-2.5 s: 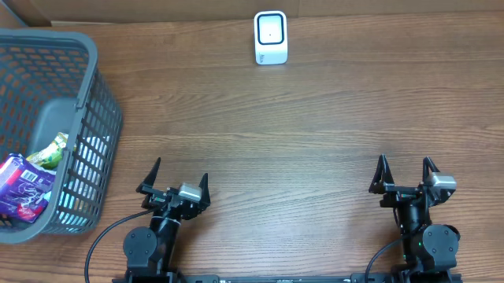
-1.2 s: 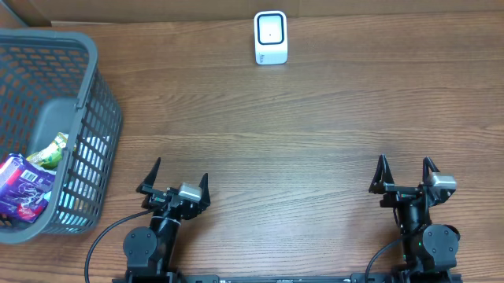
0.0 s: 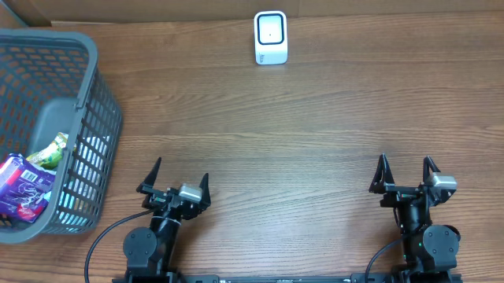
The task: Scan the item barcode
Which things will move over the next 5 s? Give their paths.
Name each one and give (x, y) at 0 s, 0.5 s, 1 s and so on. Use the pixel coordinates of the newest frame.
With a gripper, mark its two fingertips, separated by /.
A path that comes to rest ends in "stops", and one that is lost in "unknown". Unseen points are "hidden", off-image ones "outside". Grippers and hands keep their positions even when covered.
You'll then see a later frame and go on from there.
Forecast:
robot's left gripper: (160, 160)/(201, 174) (162, 161)/(203, 175) (164, 165)/(206, 177) (157, 162)/(203, 176) (151, 116)/(199, 130) (147, 78)/(191, 80) outside/(25, 93) (4, 168)/(31, 127) outside/(26, 146) (3, 181)/(31, 155) outside/(22, 166)
robot's right gripper: (382, 156)/(424, 158) (376, 158)/(417, 157) (367, 164)/(408, 157) (370, 168)/(412, 159) (370, 150)/(414, 143) (348, 132)/(386, 126) (341, 131)/(376, 128) (336, 130)/(371, 130) (334, 132)/(368, 134) stops

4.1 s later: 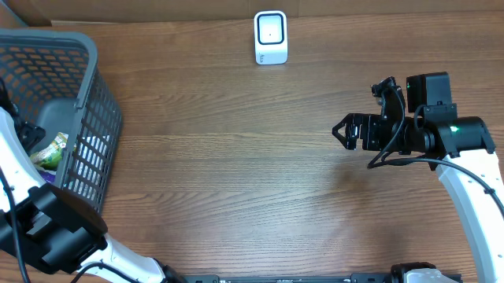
purple packet: (24, 189) (24, 189) (24, 189) (25, 141) (26, 61) (205, 84) (242, 145) (252, 132) stops
robot's left gripper: outside/(24, 149) (4, 181)/(33, 155) (5, 188)/(20, 172) (22, 168)/(22, 168) outside (187, 78)/(188, 78) (234, 131)/(245, 131) (226, 92)/(251, 92) (124, 64)/(164, 53) (13, 101)/(47, 70) (10, 136)/(35, 103)

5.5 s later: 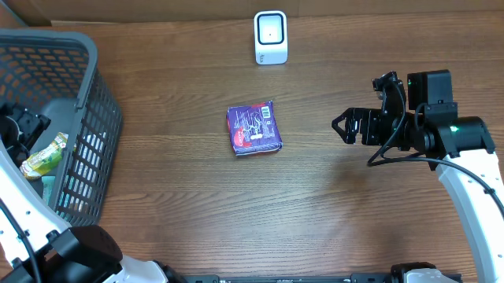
robot's left gripper: (21, 161)/(41, 130) (36, 161)/(55, 134) (44, 157)/(61, 130) (51, 165)/(62, 136) (50, 154)/(55, 138) (57, 155)/(60, 145) (33, 144)/(55, 124) (23, 134)/(58, 125) (12, 127)/(54, 127) (8, 133)/(49, 133) (44, 150)/(69, 149)

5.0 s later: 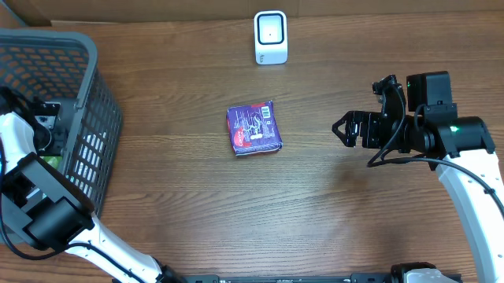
green pouch: (47, 159) (47, 159) hidden hidden (39, 145) (45, 85) (83, 71) (153, 121) (200, 154) (209, 157) (209, 156)
robot's left gripper: (44, 150)/(69, 149) (49, 159)/(76, 155) (47, 165)/(71, 163) (52, 172)/(52, 172) (39, 133)/(39, 133) (38, 48)/(39, 48) (112, 25)/(112, 25) (191, 109)/(191, 109) (215, 142)/(216, 142) (205, 127)/(235, 119) (161, 71)/(208, 57)

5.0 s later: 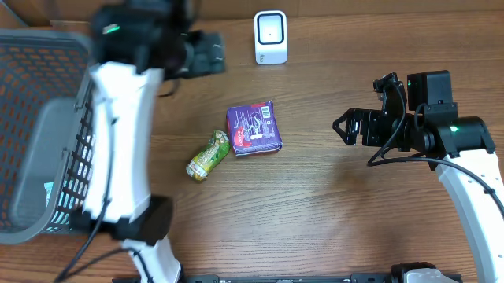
white tube with gold cap: (85, 171) (85, 171) (85, 171) (85, 171) (85, 171) (77, 171) (69, 165) (46, 86) (77, 67) (167, 88) (185, 118)
robot's left gripper: (161, 71)/(208, 57) outside/(36, 79) (18, 141)/(46, 105) (39, 160)/(76, 139) (56, 164)/(91, 153) (77, 165)/(88, 162) (75, 157)/(76, 156) (37, 51)/(38, 51) (77, 21)/(78, 21) (177, 70)/(177, 70) (189, 100)/(189, 100)

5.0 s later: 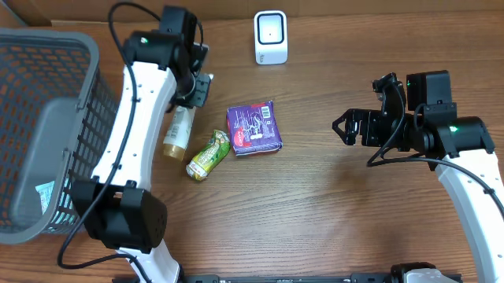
green pouch: (209, 156) (209, 156) (209, 156) (225, 159) stops
white tube with gold cap: (185, 118) (179, 139) (185, 159) (203, 167) stops
robot's left gripper: (189, 100)/(189, 100) (184, 120)/(185, 120) (189, 142)/(189, 142) (205, 154)/(215, 154) (181, 79)/(197, 79) (59, 64)/(80, 55) outside (33, 178)/(44, 167) (37, 195)/(60, 177) (43, 213)/(70, 198) (54, 209)/(60, 206)

